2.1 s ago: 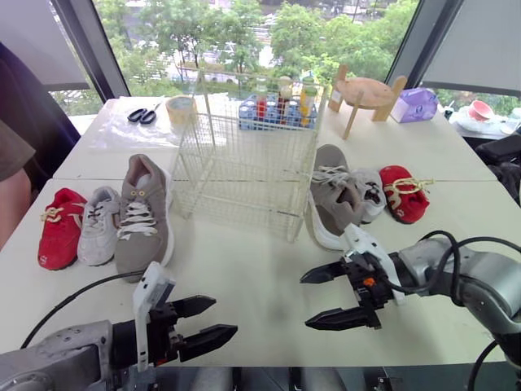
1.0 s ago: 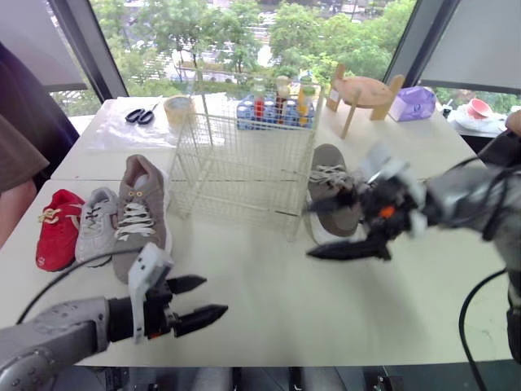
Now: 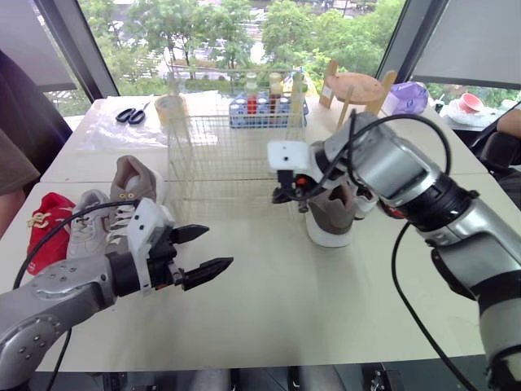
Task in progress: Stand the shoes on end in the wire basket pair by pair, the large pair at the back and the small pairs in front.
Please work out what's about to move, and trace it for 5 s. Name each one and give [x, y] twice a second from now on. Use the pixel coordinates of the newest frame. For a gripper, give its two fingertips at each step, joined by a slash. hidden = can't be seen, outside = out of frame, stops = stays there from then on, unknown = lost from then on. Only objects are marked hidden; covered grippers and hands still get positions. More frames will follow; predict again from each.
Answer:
white wire basket: [236, 147] [236, 152] [236, 154] [229, 156] stops
large grey sneaker: [330, 195] [330, 195] [330, 195] [327, 194] [329, 195] [330, 196] [328, 196] [331, 192] [354, 144] [381, 36] [309, 73]
left gripper: [209, 229]/[234, 259] [212, 227]/[236, 256] [212, 227]/[237, 256] [212, 228]/[237, 256] [217, 227]/[241, 254] [231, 234]/[254, 260] [249, 245]/[271, 274] [247, 246]/[268, 273] [228, 200]/[245, 219] [171, 65]/[181, 60] [165, 63]/[173, 52]
right gripper: [273, 194]/[273, 201] [273, 201]/[273, 211] [274, 204]/[276, 227] [267, 210]/[267, 219] [278, 135]/[269, 152] [307, 120]/[290, 137] [337, 182]/[319, 188] [345, 198]/[328, 202] [382, 142]/[372, 150] [438, 6]/[426, 9] [368, 38]/[359, 54]

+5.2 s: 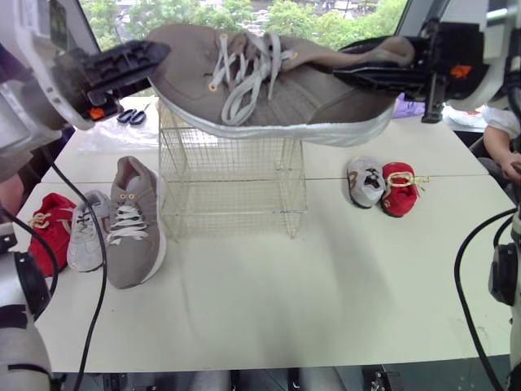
large grey sneaker: [281, 88] [265, 53] [248, 18] [266, 19] [282, 21] [285, 23] [285, 24] [277, 39] [260, 72] [257, 87] [254, 99]
left gripper: [163, 62]/[170, 48] [155, 55]/[162, 40] [147, 47]/[153, 32] [173, 53]/[180, 39] [194, 58]/[202, 45] [194, 73]/[205, 63] [193, 130]/[219, 131] [188, 167]/[222, 173] [168, 171]/[200, 176] [122, 162]/[141, 166] [84, 151]/[92, 155]
right gripper: [340, 51]/[332, 72] [408, 25]/[398, 36] [476, 0]/[464, 0] [371, 16]/[368, 7] [287, 31]/[291, 15] [290, 37]/[293, 24] [304, 25]/[302, 24] [302, 38]/[295, 48] [287, 73]/[279, 93] [329, 50]/[321, 87] [357, 43]/[349, 92]

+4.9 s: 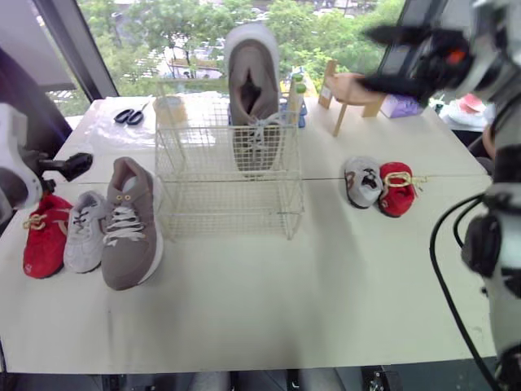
large grey sneaker: [254, 99] [255, 97] [256, 95] [263, 96] [268, 98] [270, 98] [272, 101] [273, 105] [271, 108] stops
large grey sneaker: [133, 223] [117, 199] [102, 175] [139, 92] [183, 31] [197, 58] [199, 94] [200, 107] stops
small white sneaker: [86, 231] [85, 230] [83, 229] [93, 225] [95, 224] [93, 224] [94, 224] [95, 224] stops
left gripper: [86, 155]/[93, 159] [77, 134]/[87, 141] [67, 114]/[82, 123] [101, 42]/[120, 46] [146, 0]/[166, 0] [164, 23]/[184, 32] [167, 67]/[188, 73] [185, 130]/[207, 133] [230, 219]/[254, 234] [247, 226]/[273, 239] [246, 235]/[270, 254]
right gripper: [363, 33]/[355, 81] [334, 83]/[327, 132] [304, 134]/[299, 183] [302, 124]/[293, 165] [309, 105]/[296, 140] [310, 106]/[295, 140] [312, 106]/[295, 137] [333, 123]/[311, 145] [383, 165]/[352, 173] [377, 192]/[353, 188] [362, 190]/[347, 187]

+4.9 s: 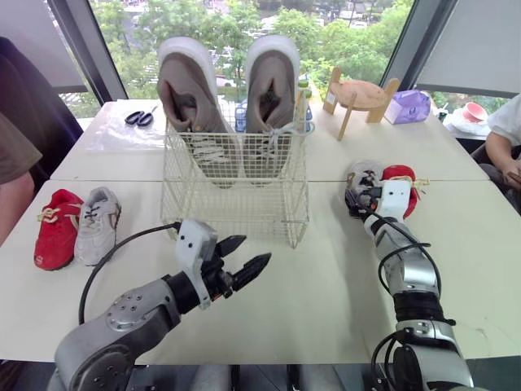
small white sneaker: [364, 187] [361, 174] [379, 10] [290, 84] [260, 86] [225, 30] [221, 10] [245, 40] [269, 69] [274, 116] [277, 156]
left gripper: [247, 236]/[271, 253] [241, 232]/[265, 256] [165, 129]/[187, 138] [180, 76]/[197, 75] [192, 81]/[207, 79] [167, 45]/[176, 33] [171, 21]/[179, 9] [189, 66]/[205, 56] [208, 110]/[231, 102] [204, 166]/[229, 171] [202, 209]/[227, 225]
right gripper: [363, 192]/[347, 190] [358, 181]/[346, 176] [399, 4]/[391, 11] [328, 79]/[319, 102] [321, 81]/[311, 106] [353, 33]/[350, 37] [314, 33]/[334, 0] [314, 24]/[328, 0] [314, 15]/[322, 0] [284, 70]/[288, 76] [261, 113]/[261, 141]

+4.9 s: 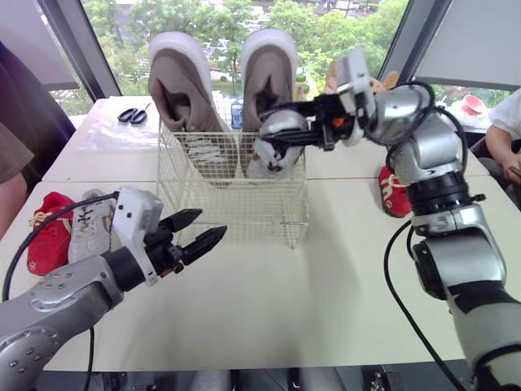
large grey sneaker: [267, 107] [267, 105] [265, 106] [272, 105] [273, 105] [276, 104] [278, 105] stops
small white sneaker: [278, 153] [277, 165] [276, 167] [282, 166] [282, 166] [284, 165] stops
small white sneaker: [91, 231] [90, 231] [88, 232] [93, 229] [93, 225] [105, 203] [151, 144] [198, 84] [207, 127] [215, 163] [214, 165]
left gripper: [202, 210]/[227, 226] [201, 205]/[226, 221] [90, 178]/[130, 181] [85, 181]/[94, 186] [97, 193]/[109, 199] [101, 172]/[115, 177] [138, 114]/[155, 116] [175, 55]/[196, 54] [186, 104]/[211, 108] [185, 149]/[215, 157] [164, 182]/[197, 191]
right gripper: [260, 114]/[260, 138] [263, 108]/[265, 152] [310, 82]/[322, 135] [285, 194]/[301, 246] [285, 192]/[296, 243] [289, 187]/[297, 236] [295, 175]/[299, 216] [301, 163]/[302, 197] [302, 165]/[302, 199] [306, 168]/[305, 200] [340, 164]/[328, 189]

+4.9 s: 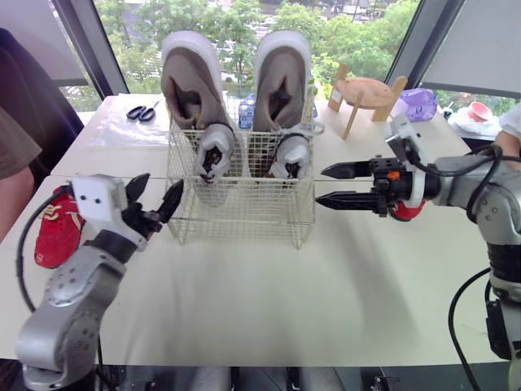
white wire basket: [241, 163] [241, 163] [238, 164] [236, 165] [232, 165] stops
large grey sneaker: [281, 106] [281, 106] [276, 107] [273, 108] [267, 108] [267, 107] [267, 107] [267, 107] [269, 107] [266, 107] [265, 107]
large grey sneaker: [203, 107] [203, 107] [200, 109] [198, 111] [192, 112] [190, 110] [190, 110] [190, 110] [195, 109] [191, 110] [189, 110]
small white sneaker: [287, 166] [287, 166] [285, 167] [282, 168] [278, 167] stops
small white sneaker: [214, 165] [215, 165] [212, 166] [210, 167] [206, 168] stops
small red sneaker: [406, 194] [406, 194] [404, 194] [402, 195] [396, 173] [346, 0] [273, 37] [248, 80] [221, 45] [253, 53] [273, 59]
left gripper: [149, 173]/[183, 180] [225, 215]/[252, 235] [246, 230]/[275, 254] [262, 244]/[291, 270] [221, 217]/[245, 239] [160, 39]/[159, 3] [177, 44]/[178, 14] [189, 73]/[204, 65] [171, 54]/[180, 39] [200, 66]/[213, 53] [217, 73]/[233, 61]
right gripper: [321, 172]/[315, 200] [416, 134]/[382, 146] [412, 170]/[385, 176] [404, 201]/[386, 204] [401, 182]/[385, 181] [334, 4]/[319, 18] [317, 41]/[308, 82] [300, 61]/[291, 117] [314, 52]/[298, 96] [323, 25]/[325, 36] [328, 8]/[342, 0]

